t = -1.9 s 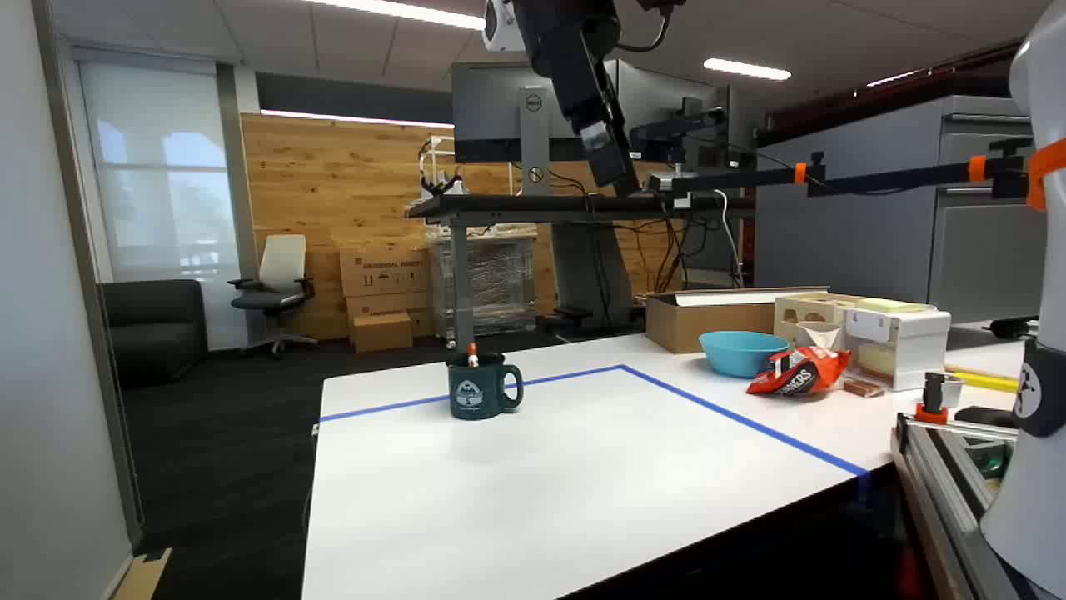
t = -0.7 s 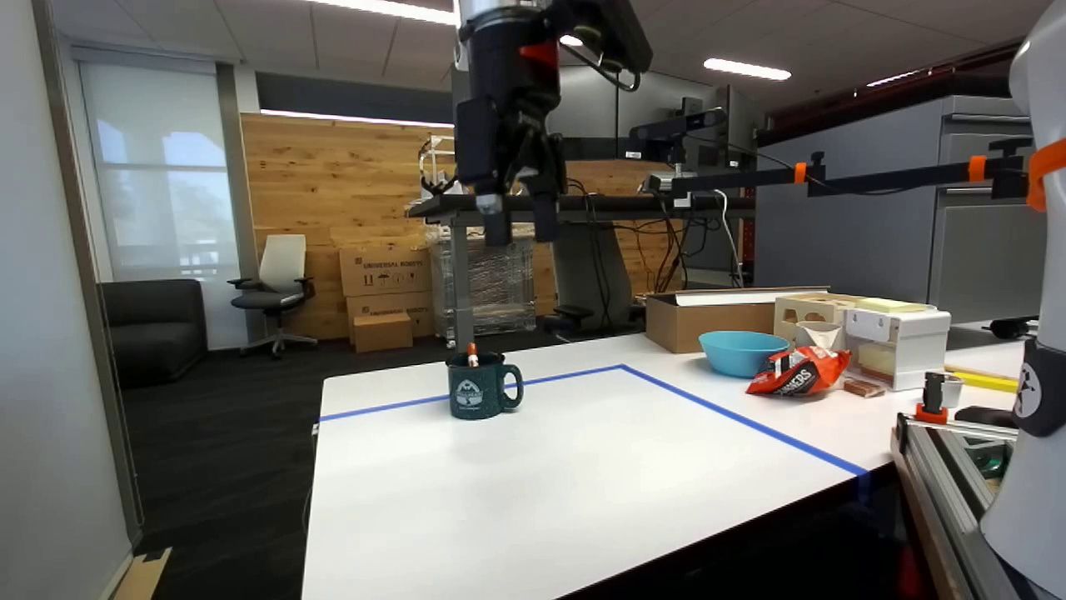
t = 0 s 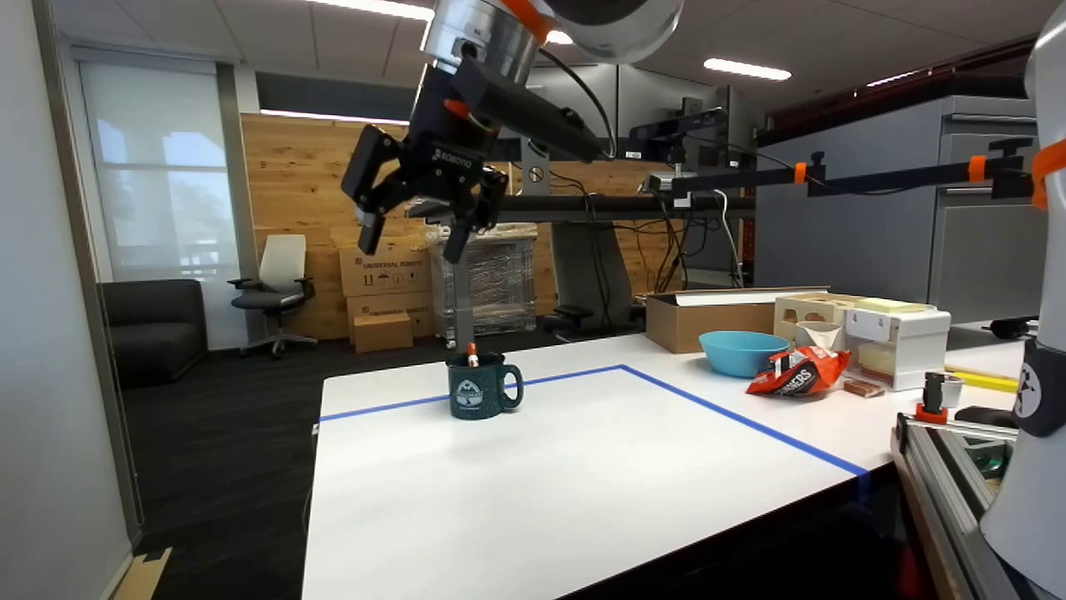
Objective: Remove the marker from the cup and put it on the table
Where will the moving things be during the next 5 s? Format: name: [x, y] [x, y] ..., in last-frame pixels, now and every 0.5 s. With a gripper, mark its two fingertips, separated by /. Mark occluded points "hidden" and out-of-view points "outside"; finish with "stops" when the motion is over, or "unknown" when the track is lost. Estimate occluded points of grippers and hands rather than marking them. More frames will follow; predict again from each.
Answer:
gripper: [443, 252]/[367, 241] [469, 191]/[409, 175] [504, 170]/[447, 157] [503, 176]/[447, 164] [508, 198]/[451, 191] [499, 235]/[442, 233] [484, 266]/[429, 266] [484, 282]/[434, 281] stops

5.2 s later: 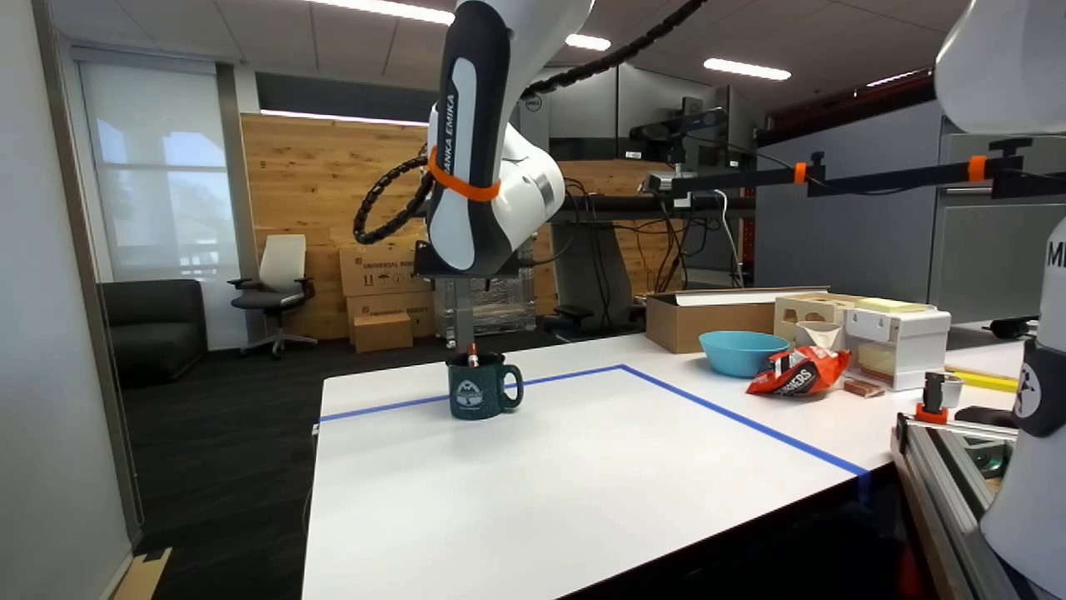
red and white marker: [475, 377] [475, 377] [475, 377] [475, 377] [475, 377] [475, 377] [469, 376] [465, 374] [465, 372] [459, 357] [448, 337]
gripper: [485, 288]/[436, 289] [479, 316]/[429, 322] [471, 316]/[421, 323] [490, 323]/[442, 333] [499, 331]/[453, 343] [494, 346]/[456, 356] [485, 358]/[454, 366] [478, 363]/[454, 370] [470, 367]/[461, 369] [460, 348]/[450, 351] [451, 319]/[441, 321]

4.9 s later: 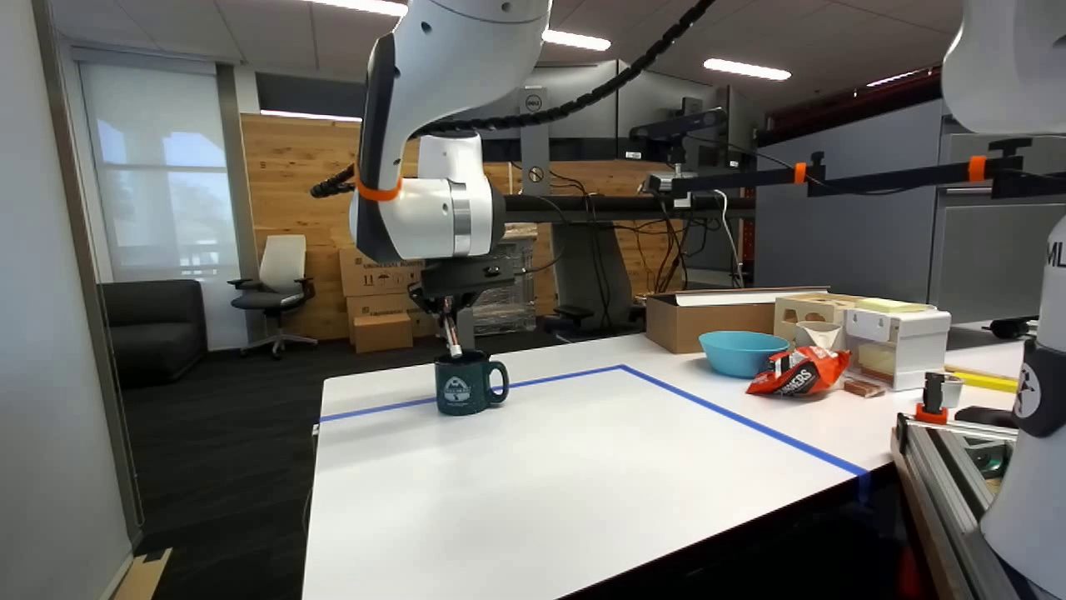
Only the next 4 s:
red and white marker: [451, 338] [440, 332] [441, 360] [461, 404] [479, 430] [483, 436] [490, 433] [506, 426] [522, 415]
gripper: [453, 323]/[443, 325] [441, 315]/[430, 317] [432, 345]/[421, 348] [453, 392]/[443, 397] [475, 428]/[466, 434] [472, 431]/[455, 443] [462, 381]/[419, 404] [477, 329]/[429, 345] [525, 311]/[476, 325]

